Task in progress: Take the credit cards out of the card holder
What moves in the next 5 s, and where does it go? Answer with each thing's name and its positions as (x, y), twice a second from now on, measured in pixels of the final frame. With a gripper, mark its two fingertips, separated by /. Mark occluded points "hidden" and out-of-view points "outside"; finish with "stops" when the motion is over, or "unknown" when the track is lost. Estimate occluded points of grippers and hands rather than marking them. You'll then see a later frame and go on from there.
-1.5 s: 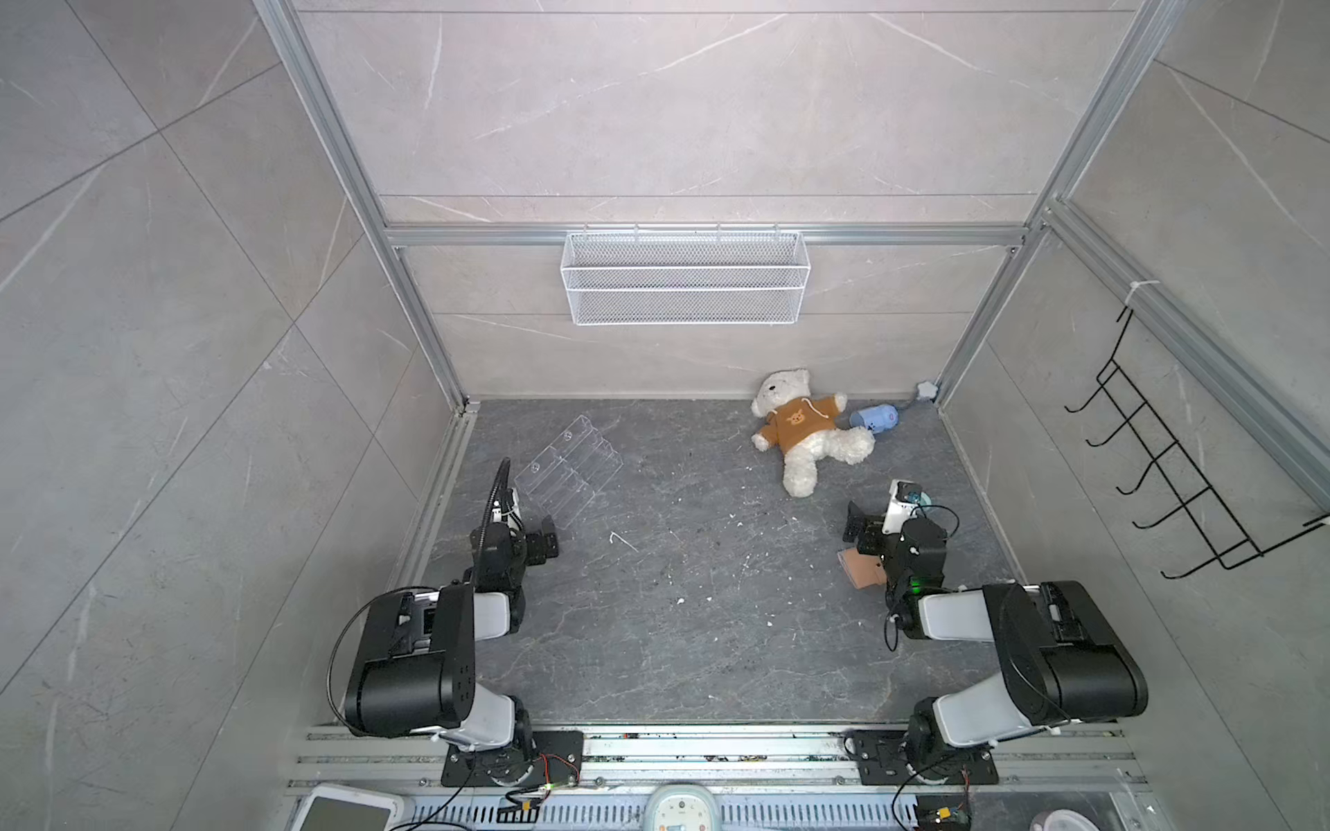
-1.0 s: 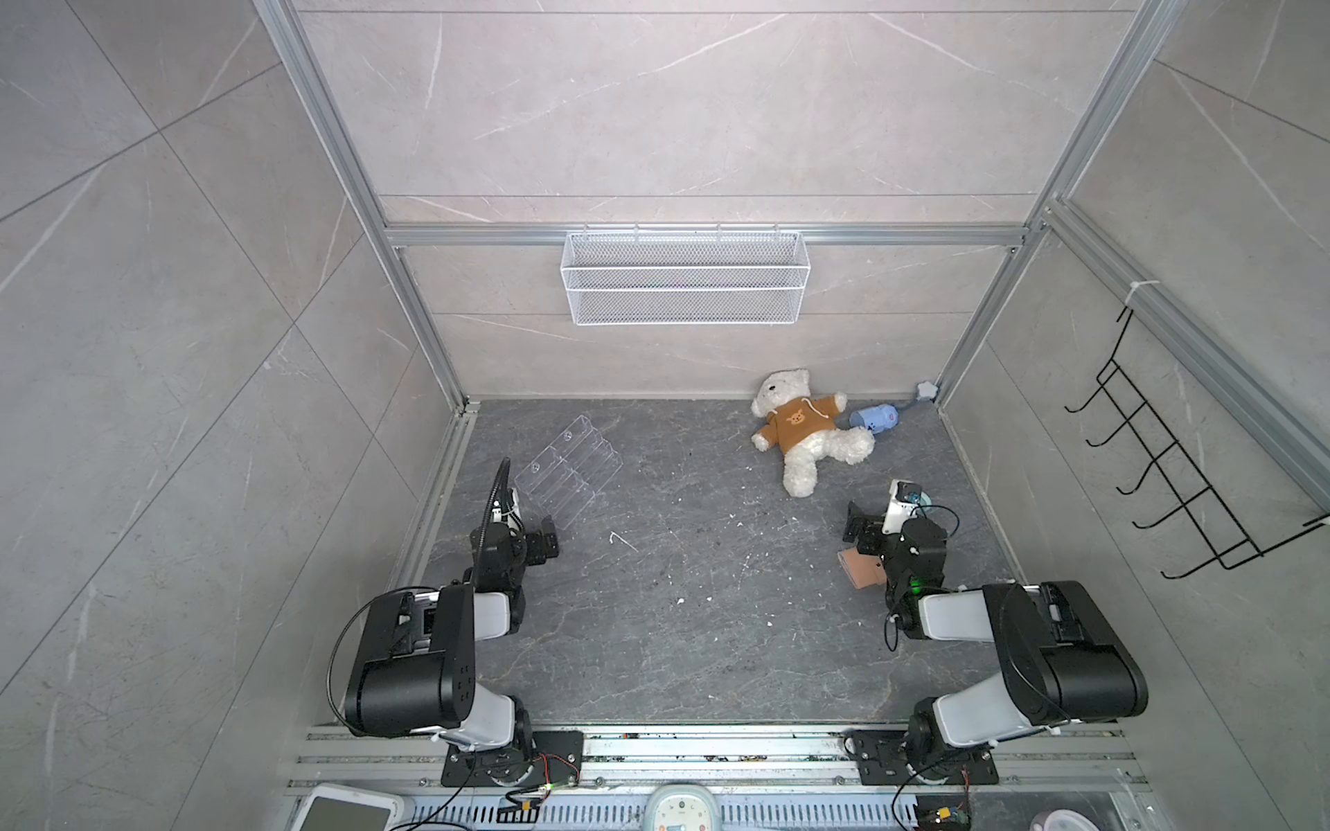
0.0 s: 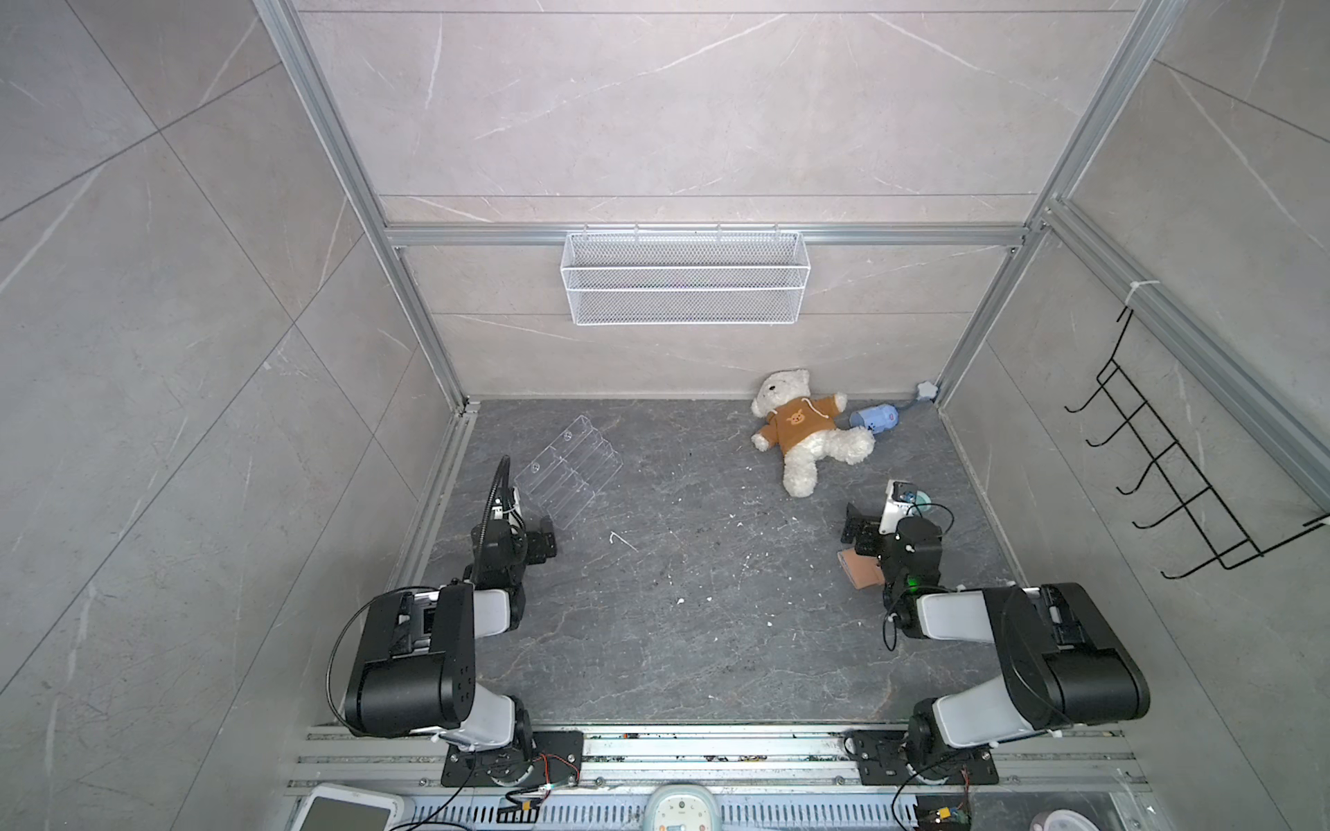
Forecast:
left gripper: (555, 548)/(549, 521) (592, 543)/(594, 516) (630, 538)/(640, 511) (642, 563)/(657, 538) (648, 567)/(663, 542) (648, 570)/(663, 547) stops
right gripper: (842, 540)/(848, 507) (847, 540)/(852, 512) (852, 540)/(856, 517) (852, 575)/(860, 551) (838, 548)/(844, 524) (839, 552)/(836, 531) (840, 558)/(830, 540) (841, 567)/(828, 549) (843, 576)/(826, 558) stops

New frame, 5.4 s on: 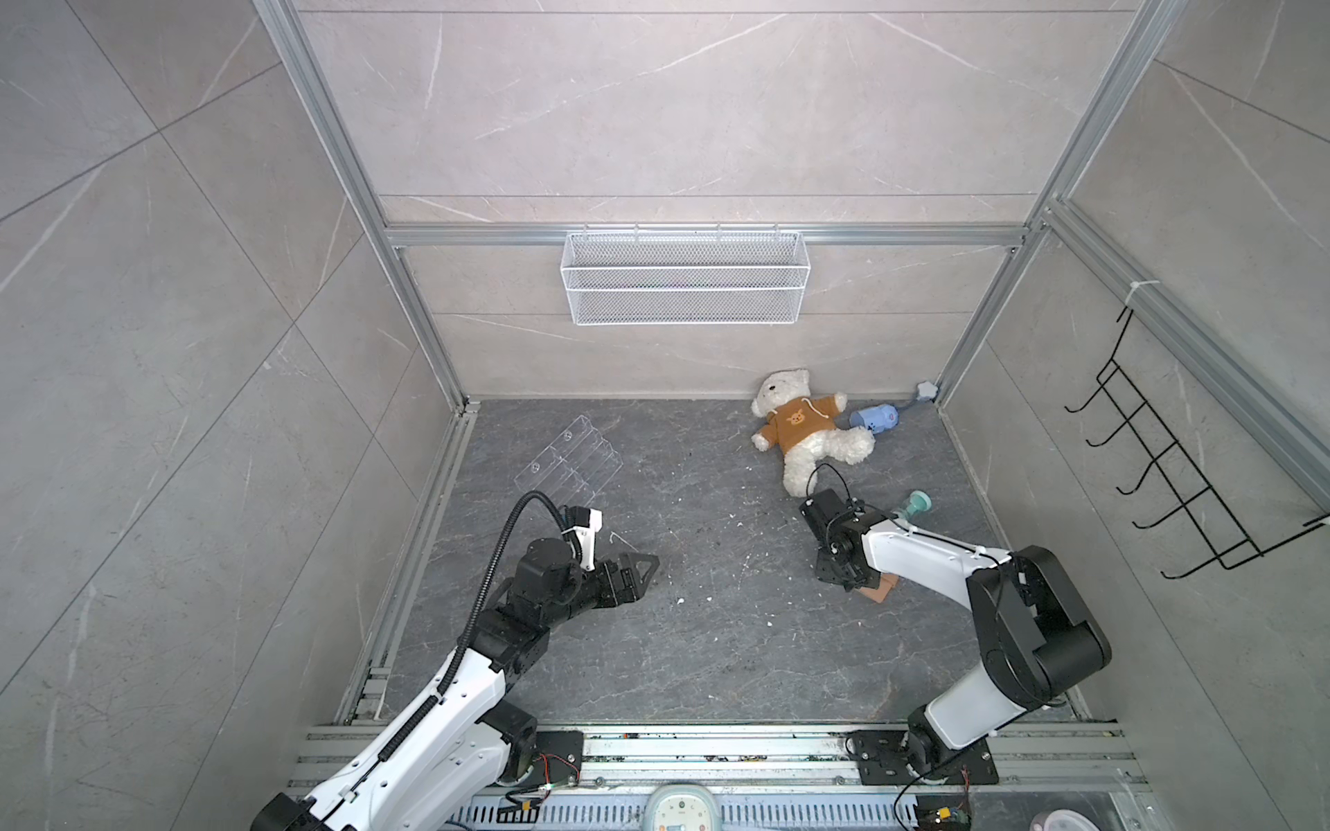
brown leather card holder: (869, 573) hidden hidden hidden (693, 617) stops
left gripper: (648, 575)/(661, 555) (648, 575)/(661, 555) (650, 571)/(653, 552) (642, 578)/(640, 560) (636, 590)/(638, 574) (648, 608)/(660, 592) (665, 622)/(674, 609) (675, 627)/(681, 617) stops
right gripper: (844, 586)/(823, 567) (825, 609)/(808, 582) (726, 646)/(710, 613) (681, 666)/(667, 629) (680, 659)/(667, 623) (695, 636)/(684, 608) (706, 628)/(697, 605) (711, 634)/(704, 606) stops

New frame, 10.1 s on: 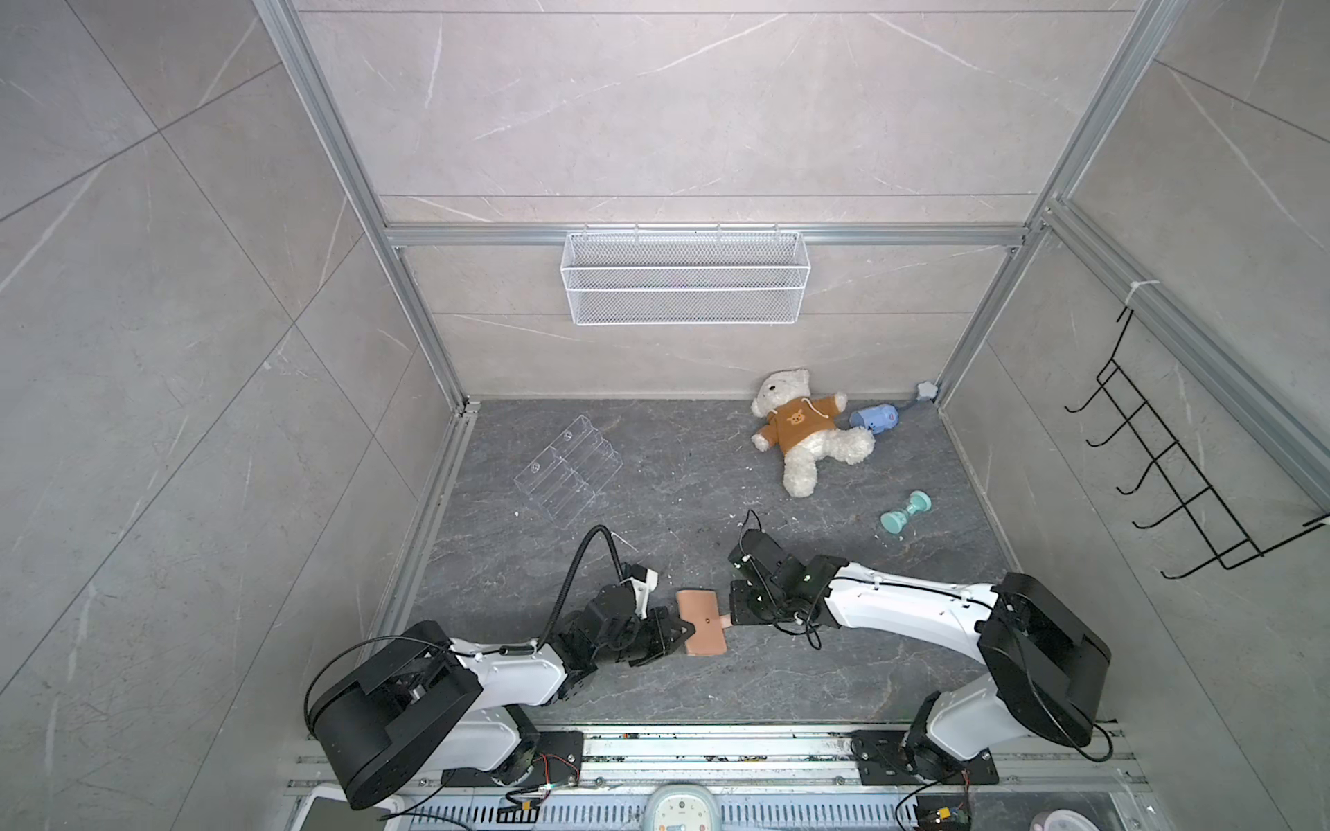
brown leather card holder: (702, 623) (698, 625) (698, 625) (698, 625) (698, 625) (698, 625) (698, 625) (698, 625) (696, 625) (690, 629) (678, 634)
left gripper: (694, 629)/(696, 625) (692, 636)/(694, 625) (684, 629)/(696, 607) (684, 629)/(695, 608) (684, 629)/(694, 609) (684, 629)/(694, 609) (684, 625)/(690, 611) (684, 625)/(690, 613) (673, 621)/(682, 602) (651, 611)/(661, 586) (644, 634)/(652, 613)
right gripper: (731, 623)/(729, 615) (734, 625)/(731, 617) (736, 623)/(734, 615) (738, 621)/(736, 612) (740, 619)/(738, 609) (738, 607)/(727, 588) (727, 621)/(725, 605) (723, 625)/(719, 609) (705, 623)/(698, 607) (671, 634)/(665, 619) (661, 642)/(655, 629)

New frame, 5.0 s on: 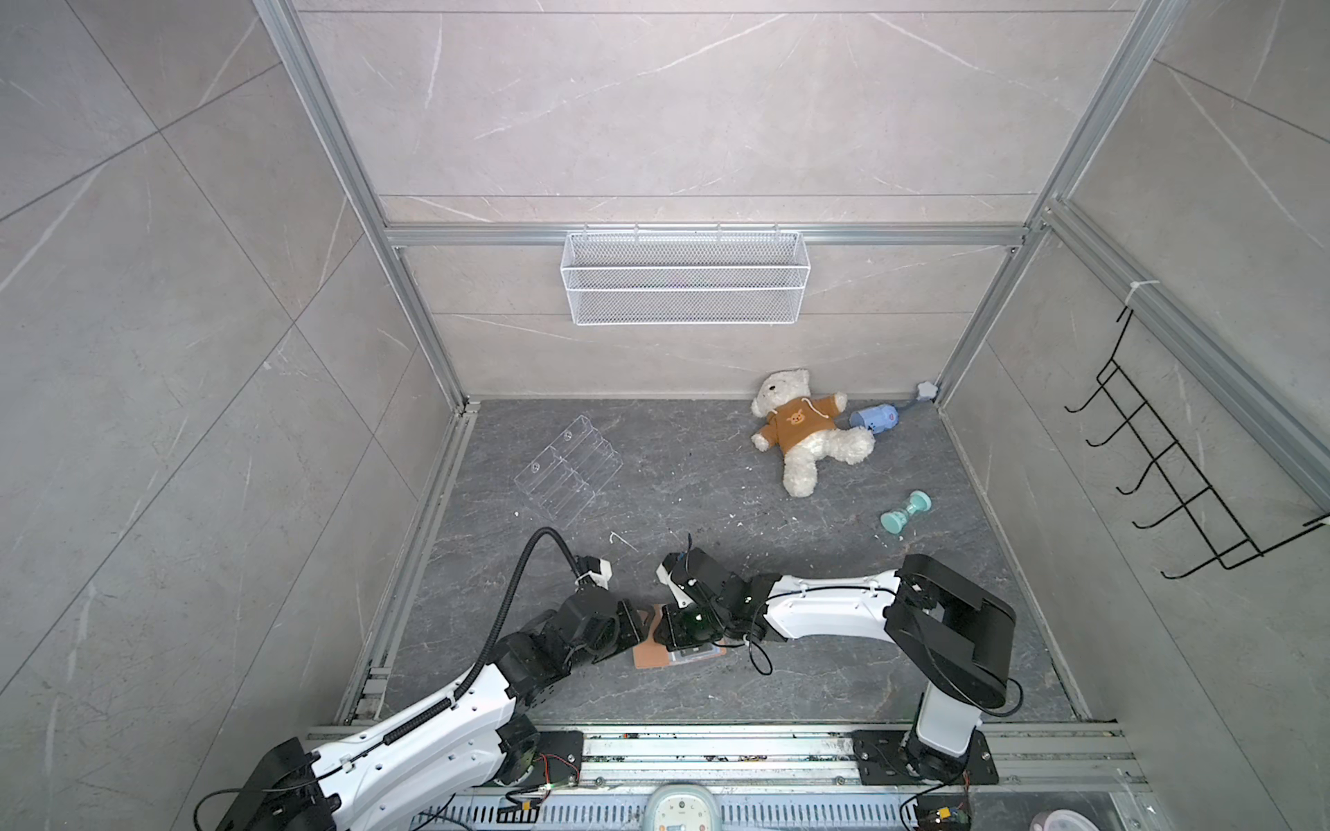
left gripper: (644, 634)/(652, 613) (642, 638)/(647, 623) (642, 646)/(643, 633) stops
right gripper: (661, 642)/(655, 629) (660, 642)/(653, 629) (662, 640)/(656, 628) (690, 619)/(677, 600) (699, 618)/(684, 599) (688, 629)/(673, 611) (686, 632)/(672, 615) (683, 632)/(671, 617) stops

